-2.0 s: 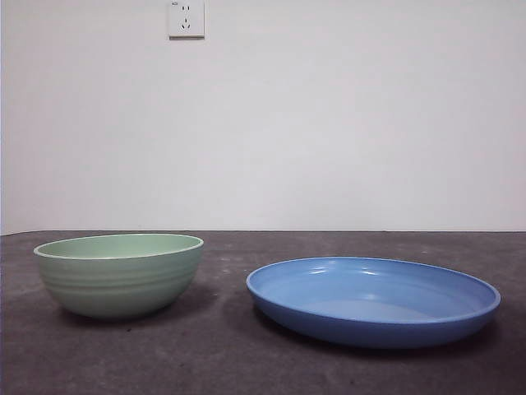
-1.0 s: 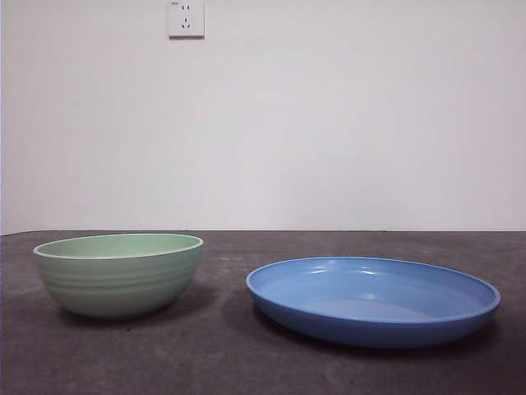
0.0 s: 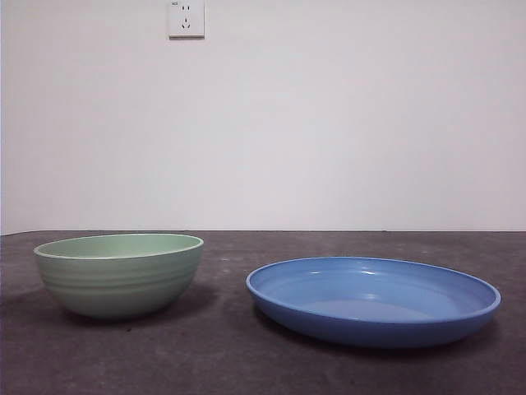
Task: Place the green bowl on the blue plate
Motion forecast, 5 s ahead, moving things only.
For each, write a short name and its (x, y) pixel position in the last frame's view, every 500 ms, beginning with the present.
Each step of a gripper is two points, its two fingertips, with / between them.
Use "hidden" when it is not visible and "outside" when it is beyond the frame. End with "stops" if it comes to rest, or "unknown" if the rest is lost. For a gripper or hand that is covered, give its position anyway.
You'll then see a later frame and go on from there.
green bowl: (118, 275) (118, 275) (118, 275) (118, 275) (118, 275) (118, 275) (118, 275) (118, 275) (118, 275) (126, 249) (190, 195)
left gripper: outside (25, 48)/(18, 57) (28, 43)/(15, 62) (45, 13)/(4, 58) (41, 77)/(0, 120) (60, 160)/(1, 194) (88, 236)/(2, 263) (98, 264)/(19, 284) (59, 265)/(44, 271) (68, 239)/(55, 242) (131, 184)/(120, 187)

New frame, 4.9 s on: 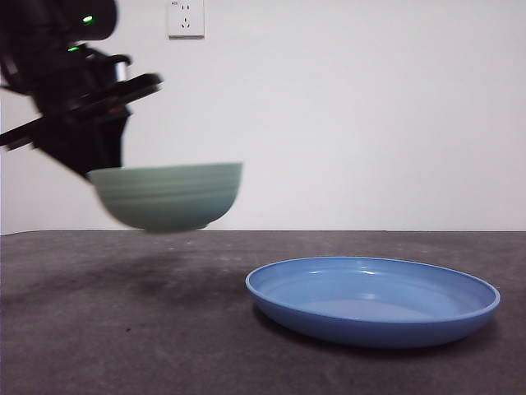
green bowl: (167, 196) (278, 191) (364, 257) (363, 272) stops
left gripper: (108, 185)/(97, 188) (220, 183)/(210, 186) (297, 246)/(287, 248) (300, 254)/(285, 258) (346, 213)/(257, 234) outside outside (19, 49)/(12, 56) outside outside outside
right gripper: outside outside outside outside outside outside outside outside (512, 5)/(524, 41) (493, 89)/(524, 128) (467, 183)/(522, 223)

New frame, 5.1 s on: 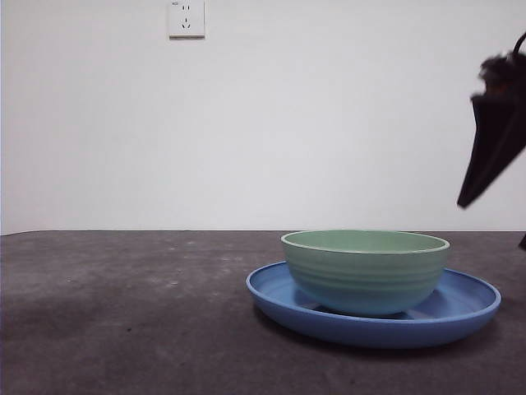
green bowl: (365, 272) (365, 272) (364, 272) (369, 260) (284, 224) (238, 270) stops
blue plate: (373, 301) (373, 301) (373, 301) (376, 289) (284, 252) (239, 300) stops
right gripper: (460, 206)/(520, 246) (453, 262)/(495, 285) (460, 293)/(476, 301) (463, 283)/(477, 287) (374, 251)/(384, 256) (336, 285)/(347, 289) (331, 205)/(360, 222) (402, 105)/(449, 131) (484, 35)/(524, 66) outside outside

